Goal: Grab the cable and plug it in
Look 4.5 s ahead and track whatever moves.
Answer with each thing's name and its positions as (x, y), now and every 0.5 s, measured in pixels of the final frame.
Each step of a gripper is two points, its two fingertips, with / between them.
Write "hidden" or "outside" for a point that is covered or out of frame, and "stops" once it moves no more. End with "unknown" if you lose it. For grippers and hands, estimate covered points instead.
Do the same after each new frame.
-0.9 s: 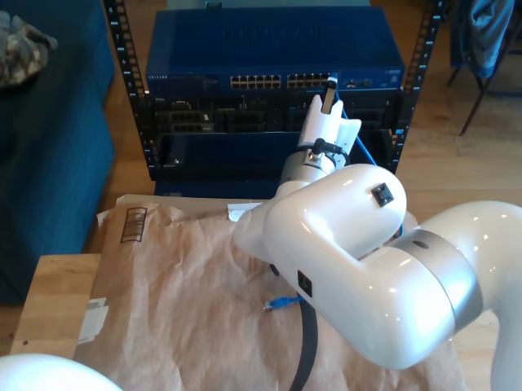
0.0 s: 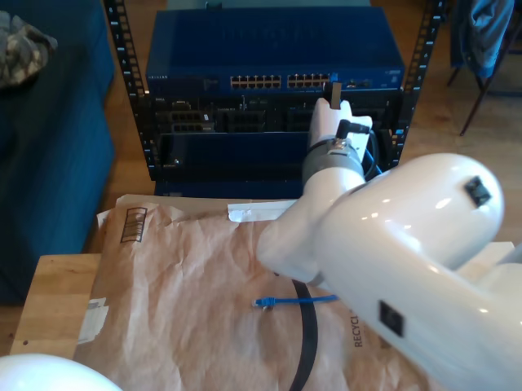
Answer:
robot's right gripper: (328, 94)/(323, 122) (409, 101)/(419, 147) outside outside outside outside outside outside stops

